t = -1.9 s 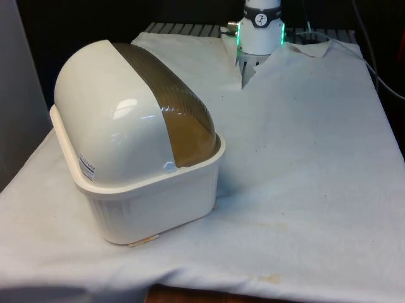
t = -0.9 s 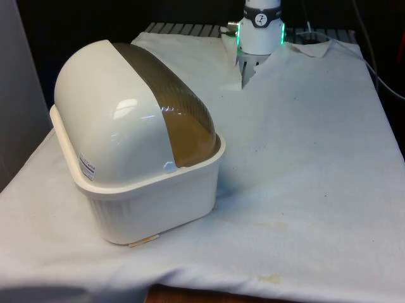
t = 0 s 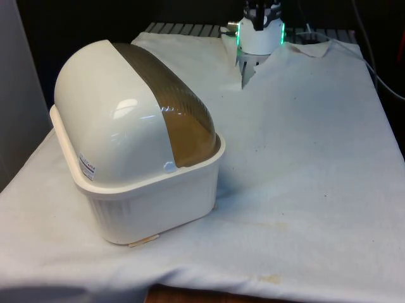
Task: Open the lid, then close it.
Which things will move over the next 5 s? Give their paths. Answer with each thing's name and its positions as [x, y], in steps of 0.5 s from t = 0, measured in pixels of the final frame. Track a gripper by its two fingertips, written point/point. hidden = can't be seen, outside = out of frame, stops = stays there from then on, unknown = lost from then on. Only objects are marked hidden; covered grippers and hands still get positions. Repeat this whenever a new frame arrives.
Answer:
black robot gripper: [256, 30]/[261, 30] [254, 40]/[259, 41] [252, 50]/[257, 51] [251, 58]/[256, 59] [251, 62]/[256, 64] [250, 66]/[255, 68] [244, 69]/[249, 71] [238, 72]/[243, 75] [235, 80]/[239, 83] [233, 88]/[237, 91] [231, 95]/[235, 98]

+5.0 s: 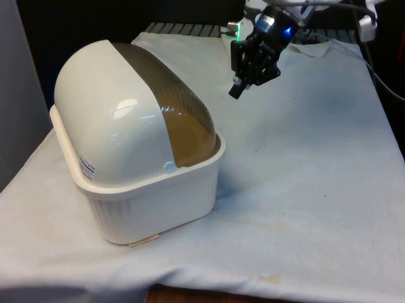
translucent brown lid: [171, 102] [171, 102] [171, 102] [171, 102] [171, 102] [171, 102] [171, 102] [170, 102] [166, 101] [162, 99] [158, 97]
black robot gripper: [231, 95]/[235, 98] [226, 104]/[230, 107] [219, 107]/[224, 111] [212, 109]/[217, 113] [205, 109]/[210, 113] [201, 107]/[205, 110] [198, 104]/[202, 108] [195, 104]/[199, 108] [187, 95]/[190, 98] [175, 81]/[179, 86] [164, 68]/[167, 73]

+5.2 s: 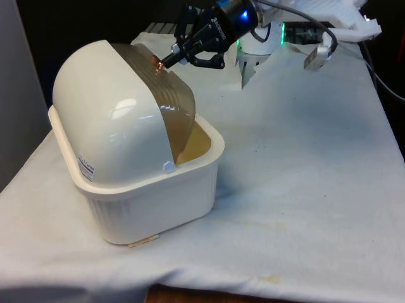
translucent brown lid: [156, 97] [153, 96] [150, 95] [147, 95] [146, 95] stops
black robot gripper: [159, 63]/[163, 68] [154, 59]/[158, 63] [149, 54]/[153, 59] [139, 34]/[141, 39] [136, 17]/[139, 22] [145, 22]/[147, 27] [153, 26]/[156, 31] [157, 28]/[160, 33] [149, 28]/[152, 33] [139, 25]/[143, 30] [135, 23]/[139, 29]

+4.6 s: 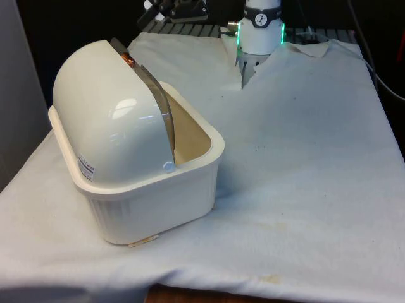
black robot gripper: [137, 24]/[141, 29] [135, 23]/[139, 28] [133, 25]/[137, 30] [132, 29]/[136, 34] [133, 34]/[137, 38] [130, 36]/[134, 40] [128, 34]/[132, 39] [132, 36]/[137, 40] [127, 32]/[132, 37] [123, 41]/[129, 46] [120, 50]/[125, 55]

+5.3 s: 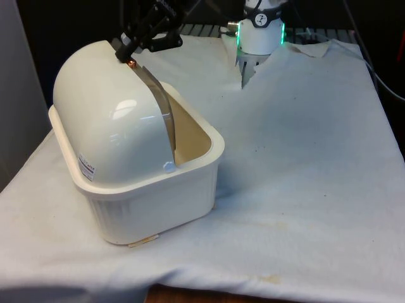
translucent brown lid: [143, 95] [147, 96] [151, 96] [157, 98] [164, 100] [170, 102] stops
black robot gripper: [117, 56]/[122, 61] [126, 60]/[132, 64] [135, 63]/[141, 67] [148, 67]/[154, 70] [162, 71]/[167, 74] [178, 75]/[184, 77] [190, 76]/[195, 78] [196, 70]/[201, 72] [207, 64]/[211, 65] [221, 60]/[225, 61] [229, 58]/[234, 58]

